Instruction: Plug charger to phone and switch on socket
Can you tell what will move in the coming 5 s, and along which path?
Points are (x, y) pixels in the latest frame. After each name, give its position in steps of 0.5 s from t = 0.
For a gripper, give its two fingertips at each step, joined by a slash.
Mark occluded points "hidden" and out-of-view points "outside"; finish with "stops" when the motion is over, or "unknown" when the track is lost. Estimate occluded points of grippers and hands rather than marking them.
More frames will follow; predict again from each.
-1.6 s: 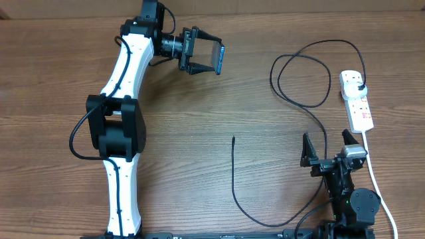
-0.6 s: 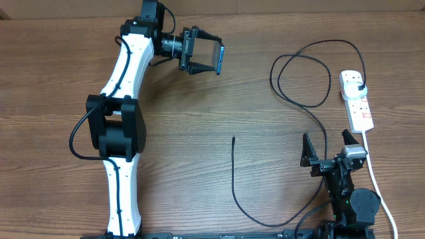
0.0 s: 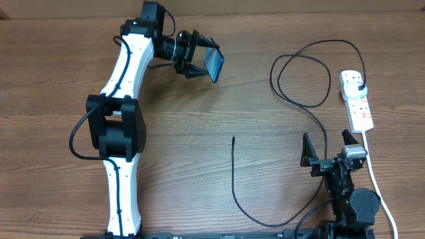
Galaxy smartphone: (214, 62) (213, 62) (213, 62) (212, 62) (212, 62) (215, 64) (225, 70) (240, 79) (248, 84) (257, 87) (266, 91)
robot's left gripper: (210, 69)/(217, 47) (209, 70)/(217, 48) (209, 70)/(217, 48) (209, 70)/(217, 48) (209, 69)/(217, 48) (209, 69)/(217, 48) (221, 77)/(232, 57) (236, 86)/(248, 67) (246, 93)/(259, 73) (255, 96)/(267, 75) (265, 101)/(278, 80)
robot's right gripper: (307, 135)/(343, 131) (307, 135)/(343, 130) (313, 130)/(347, 125) (315, 125)/(348, 122) (306, 94)/(335, 96) (287, 78)/(307, 85) (284, 76)/(302, 85) (281, 79)/(297, 92) (258, 87)/(281, 96) (259, 87)/(283, 97) (260, 90)/(282, 101)

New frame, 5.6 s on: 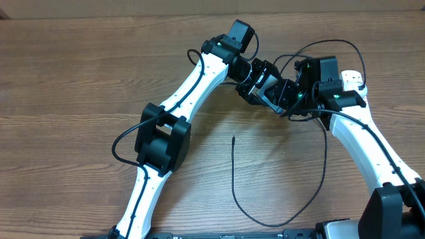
Galaxy smartphone: (270, 93) (271, 93) (271, 93) (272, 93) (272, 94) (273, 93) (274, 83) (274, 67) (274, 46) (272, 35) (269, 33)
robot's left gripper: (270, 102)/(283, 82) (270, 102)/(284, 81) (270, 102)/(284, 82) (271, 102)/(284, 82) (271, 102)/(284, 82) (271, 106)/(290, 78) (263, 93)/(279, 64) (258, 66)/(273, 35) (261, 58)/(274, 28) (261, 45)/(274, 14) (262, 31)/outside
robot's right gripper: (267, 93)/(277, 98) (269, 93)/(278, 98) (271, 95)/(277, 98) (274, 97)/(276, 98) (276, 98)/(276, 98) (276, 98)/(276, 98) (277, 88)/(277, 88) (276, 69)/(276, 69) (274, 47)/(274, 47) (271, 37)/(271, 38) (267, 37)/(267, 37)

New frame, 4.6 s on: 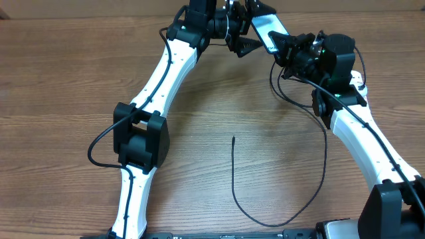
Galaxy smartphone: (271, 33) (268, 32) (267, 32) (267, 32) (267, 33) (266, 32) (265, 32) (213, 26) (201, 34) (198, 40) (197, 40)
robot's left gripper: (262, 41)/(274, 9) (262, 30)/outside (263, 26)/(271, 4) (265, 22)/(269, 8) (266, 16)/(267, 14) (266, 16)/(266, 15) (259, 12)/(259, 12) (213, 2)/(213, 2) (209, 15)/(209, 14) (208, 19)/(208, 19) (207, 19)/(207, 19)
robot's right gripper: (270, 38)/(270, 38) (266, 38)/(266, 38) (265, 38)/(265, 38) (265, 37)/(265, 38) (265, 37)/(265, 37) (267, 30)/(265, 41) (268, 21)/(262, 51) (259, 37)/(263, 62) (246, 93)/(264, 105) (234, 131)/(263, 130) (230, 131)/(260, 131)

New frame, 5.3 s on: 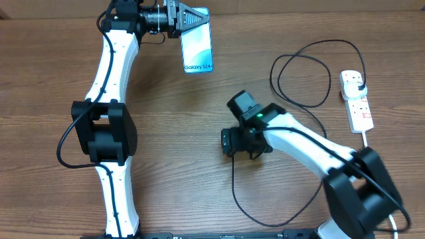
Galaxy smartphone: (197, 40) (197, 40) (197, 40) (196, 40) (194, 39) (195, 39) (195, 39) (189, 35) (180, 29) (175, 22) (178, 19)
black charger cable: (301, 113) (301, 113) (301, 113) (301, 113) (301, 113) (301, 113) (301, 113) (298, 112) (293, 110) (288, 107) (285, 103)
robot's left gripper: (207, 19)/(207, 19) (207, 19)/(207, 19) (207, 19)/(207, 19) (206, 19)/(207, 19) (204, 18)/(205, 18) (204, 18)/(205, 18) (204, 18)/(204, 18) (204, 18)/(204, 18) (187, 5)/(188, 5) outside outside
robot's right gripper: (226, 149)/(254, 148) (227, 148)/(252, 148) (228, 147)/(250, 147) (231, 145)/(245, 145) (231, 147)/(243, 147) (232, 147)/(239, 147) (233, 146)/(236, 146) (231, 149)/(231, 149) (207, 143)/(207, 143) (196, 111)/(196, 111) (189, 84)/(189, 84)

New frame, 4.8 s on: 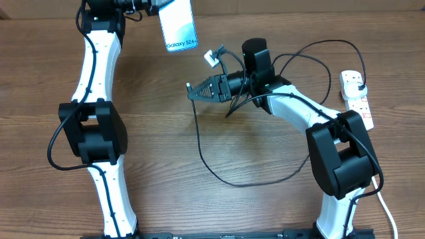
Galaxy smartphone: (177, 18) (181, 20) (188, 23) (189, 24) stops
robot's left gripper: outside outside outside outside outside outside stops
robot's right gripper: (191, 94)/(191, 94) (193, 76)/(193, 76) (196, 71)/(196, 71) (196, 70)/(196, 70) (196, 70)/(196, 70) (196, 71)/(196, 71) (197, 71)/(197, 71) (197, 71)/(197, 71) (197, 71)/(197, 71) stops

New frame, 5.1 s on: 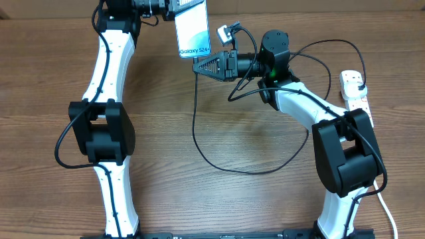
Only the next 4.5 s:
Galaxy smartphone: (192, 25) (193, 28) (191, 28) (177, 27) (184, 35) (204, 55) (216, 77) (217, 90) (222, 95) (222, 94)
black charger cable: (282, 98) (282, 98) (282, 98) (277, 97) (278, 99) (281, 104) (284, 109) (285, 111) stops
robot's left gripper: outside (205, 2)/(205, 2) (202, 2)/(202, 2) (186, 1)/(186, 0) (187, 2)/(187, 1) (213, 37)/(214, 37) (226, 64)/(226, 64) (225, 76)/(225, 76) stops
robot's right gripper: (197, 67)/(197, 67) (197, 58)/(199, 62) (198, 58)/(200, 63) (210, 60)/(216, 73) (228, 82)/(245, 95) (247, 71)/(269, 82) (248, 74)/(271, 85) (249, 75)/(273, 86) (250, 78)/(274, 90) (250, 79)/(274, 91)

